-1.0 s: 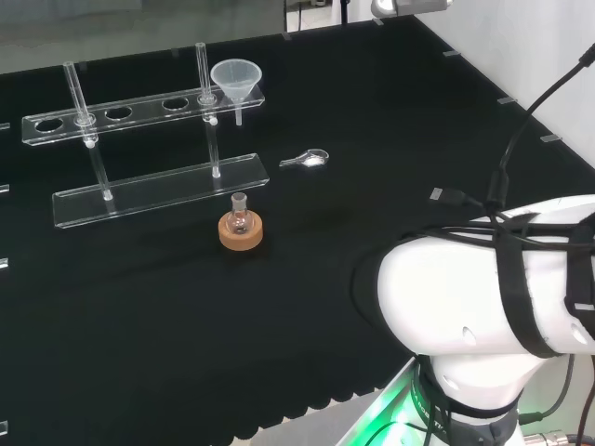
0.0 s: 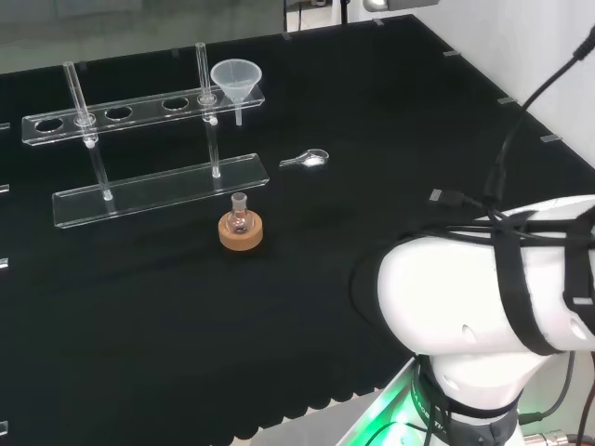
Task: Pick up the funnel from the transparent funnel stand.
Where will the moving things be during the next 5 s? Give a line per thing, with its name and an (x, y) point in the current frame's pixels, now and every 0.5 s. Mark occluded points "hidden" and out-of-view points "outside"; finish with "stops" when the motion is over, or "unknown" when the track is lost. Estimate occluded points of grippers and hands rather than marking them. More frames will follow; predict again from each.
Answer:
robot's hand: outside outside outside outside (234, 17) (222, 53) (226, 66) (225, 71) (226, 73) (227, 76) (230, 77)

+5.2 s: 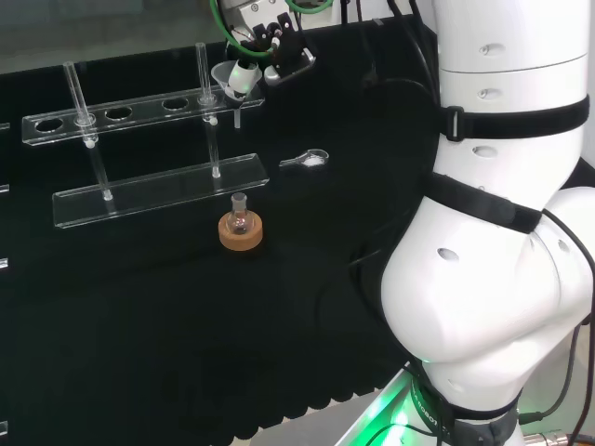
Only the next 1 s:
translucent plastic funnel: (236, 86) (235, 81) (232, 55)
robot's hand: (233, 79) (245, 77) (244, 52)

